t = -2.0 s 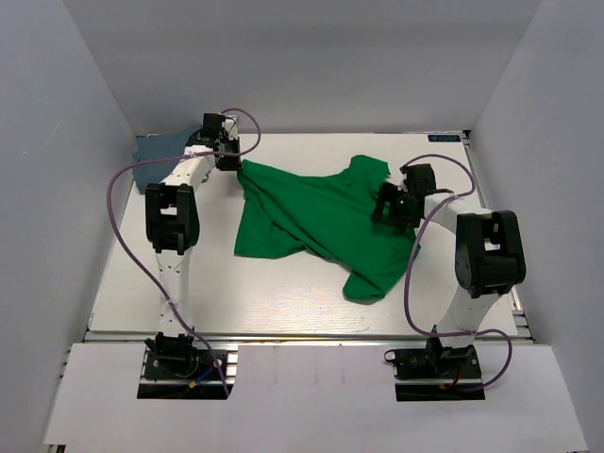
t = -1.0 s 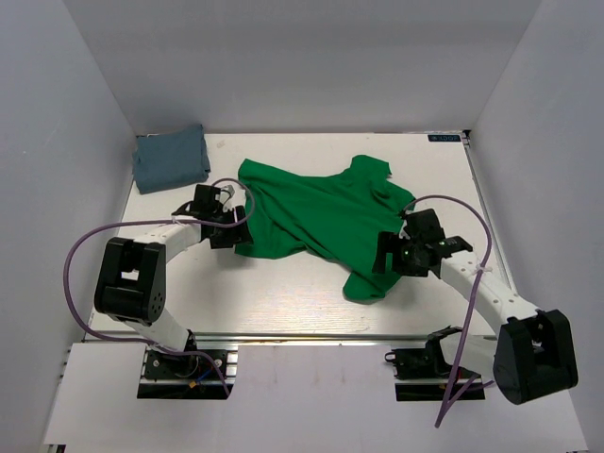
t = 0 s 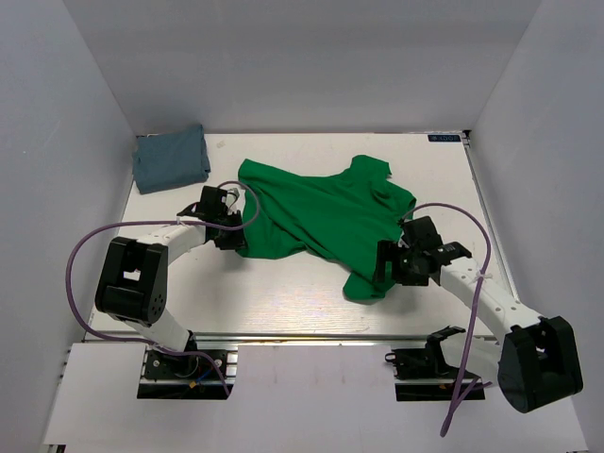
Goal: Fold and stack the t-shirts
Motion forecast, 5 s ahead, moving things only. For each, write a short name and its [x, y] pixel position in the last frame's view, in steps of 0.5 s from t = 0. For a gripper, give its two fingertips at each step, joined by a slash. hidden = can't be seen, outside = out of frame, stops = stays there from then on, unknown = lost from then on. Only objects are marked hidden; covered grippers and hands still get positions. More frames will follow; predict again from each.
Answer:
green t-shirt: [329, 221] [329, 221] [333, 220] [335, 217] [338, 207] [351, 188] [351, 189] [334, 194] [333, 210] [330, 236] [325, 250]
robot's left gripper: [241, 247]/[247, 246] [253, 244]/[253, 244] [254, 228]/[254, 228] [250, 215]/[250, 215] [246, 198]/[246, 198] [210, 137]/[210, 137] [184, 122]/[184, 122] [163, 121]/[163, 121] [109, 131]/[109, 131] [158, 121]/[158, 121] [225, 174]/[225, 174]
robot's right gripper: [374, 280]/[401, 282] [362, 287]/[388, 286] [362, 299]/[388, 296] [361, 299]/[382, 297] [384, 247]/[384, 247] [479, 147]/[479, 147] [523, 114]/[523, 114] [492, 131]/[492, 131] [513, 151]/[513, 151] [465, 137]/[465, 137] [401, 166]/[401, 166]

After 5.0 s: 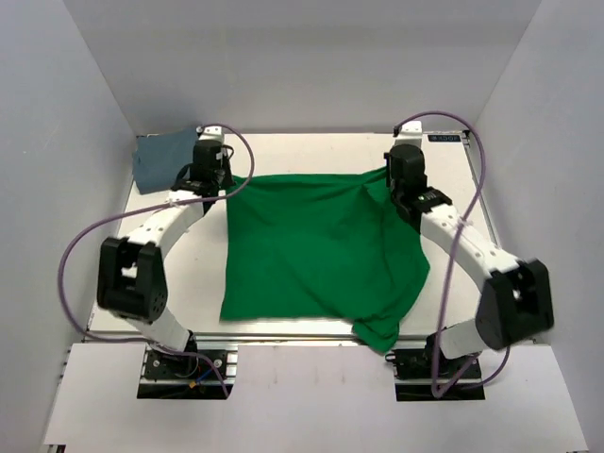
green t-shirt: [325, 250] [323, 232] [322, 215] [322, 214] [322, 214] [322, 214] [322, 213] [319, 208] [323, 228] stops
robot's left gripper: [224, 174]/[224, 174] [236, 156]/[236, 156] [227, 145]/[250, 137] [219, 157]/[245, 149] [210, 252]/[237, 241] [214, 257]/[240, 246] [225, 260]/[239, 255] [234, 261]/[234, 261] [225, 257]/[225, 257] [221, 252]/[221, 252] [221, 252]/[221, 252]
robot's right gripper: [402, 166]/[402, 166] [391, 151]/[391, 151] [374, 129]/[398, 130] [383, 156]/[410, 158] [387, 253]/[414, 261] [380, 294]/[401, 303] [379, 297]/[379, 297] [387, 264]/[387, 264] [387, 315]/[408, 324] [383, 309]/[410, 314] [384, 319]/[390, 319]

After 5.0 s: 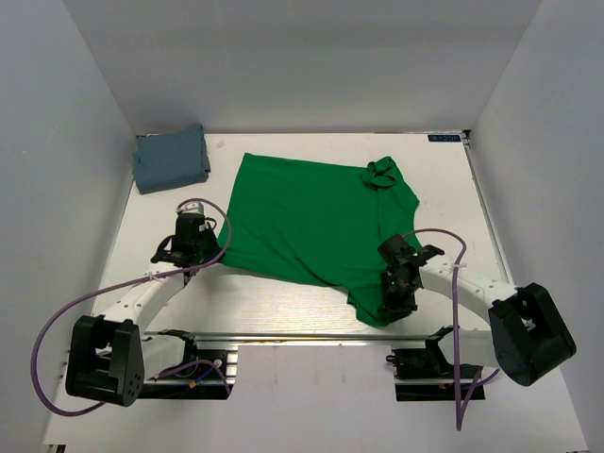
green t-shirt: [324, 230] [320, 232] [317, 228] [320, 213] [319, 208] stops
robot's left gripper: [221, 252]/[221, 252] [219, 254]/[219, 254] [219, 243]/[219, 243] [224, 216]/[224, 216] [223, 196]/[223, 196] [224, 193]/[237, 185] [221, 184]/[243, 169] [246, 208]/[269, 200] [249, 212]/[273, 205] stops
robot's right gripper: [384, 319]/[390, 319] [378, 308]/[378, 308] [381, 283]/[381, 283] [400, 241]/[400, 241] [409, 227]/[409, 227] [408, 212]/[409, 212] [392, 193]/[415, 204] [366, 217]/[386, 226] [355, 214]/[373, 224] [360, 167]/[381, 175] [394, 227]/[416, 234]

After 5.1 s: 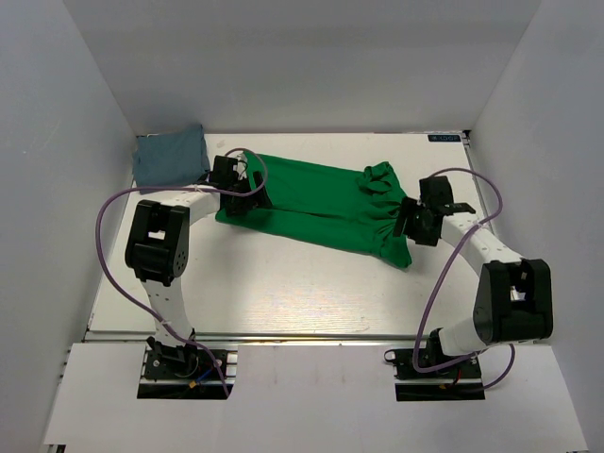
robot's left gripper: [245, 212]/[269, 205] [245, 212]/[269, 205] [241, 213]/[265, 206] [241, 213]/[265, 206] [237, 217]/[262, 210] [234, 198]/[259, 191] [225, 209]/[251, 202] [228, 204]/[254, 196] [231, 175]/[256, 166] [217, 203]/[242, 193] [224, 208]/[249, 198]
robot's right gripper: [395, 234]/[416, 241] [389, 242]/[397, 243] [420, 240]/[420, 240] [419, 251]/[425, 252] [388, 213]/[414, 219] [358, 230]/[379, 235] [359, 232]/[381, 238] stops

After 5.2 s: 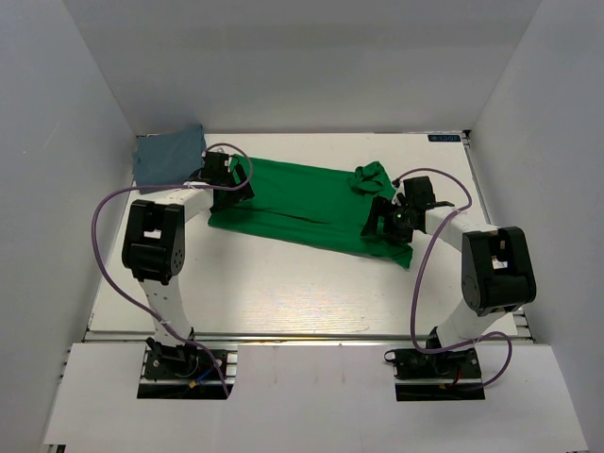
green t-shirt: [311, 207] [311, 207] [311, 207] [311, 207] [312, 208] [311, 228] [305, 236] [302, 241] stops
robot's left gripper: [225, 206]/[250, 196] [233, 195]/[257, 185] [237, 186]/[260, 176] [232, 167]/[256, 157] [234, 212]/[258, 204] [228, 241]/[252, 231] [205, 221]/[232, 209] [194, 201]/[220, 190] [199, 210]/[212, 204] [212, 203]/[212, 203] [213, 203]/[213, 203]
robot's right gripper: [363, 233]/[386, 239] [363, 234]/[386, 239] [364, 234]/[388, 239] [365, 234]/[389, 239] [365, 237]/[388, 242] [370, 258]/[394, 263] [377, 233]/[402, 237] [360, 183]/[384, 188] [350, 185]/[372, 188] [355, 201]/[370, 203] [359, 197]/[366, 198]

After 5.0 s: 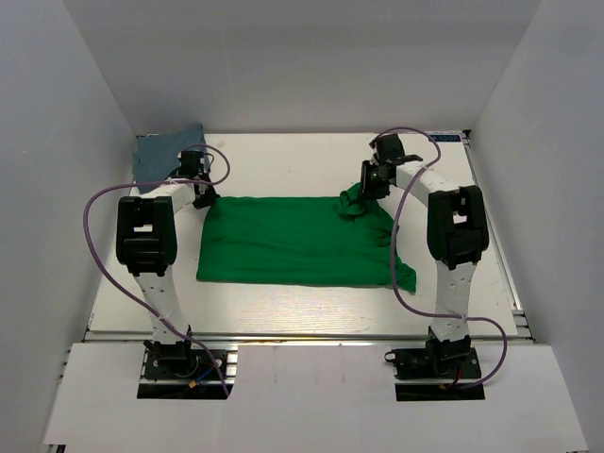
green t-shirt: [302, 241] [302, 241] [302, 243] [304, 250] [309, 254] [310, 255] [310, 256] [310, 257] [309, 260] [309, 268] [309, 269]
robot's left gripper: [213, 203]/[213, 203] [214, 204]/[214, 204] [210, 205]/[210, 205] [206, 217]/[206, 217] [200, 235]/[200, 235] [190, 257]/[202, 249] [181, 238]/[204, 217] [220, 244]/[242, 230] [219, 249]/[242, 236] stops
robot's right gripper: [359, 197]/[366, 198] [361, 201]/[361, 201] [373, 203]/[373, 203] [379, 235]/[379, 235] [387, 255]/[387, 255] [386, 278]/[394, 280] [376, 251]/[404, 255] [342, 224]/[369, 221] [350, 241]/[378, 235] [372, 268]/[403, 266] [356, 283]/[383, 278]

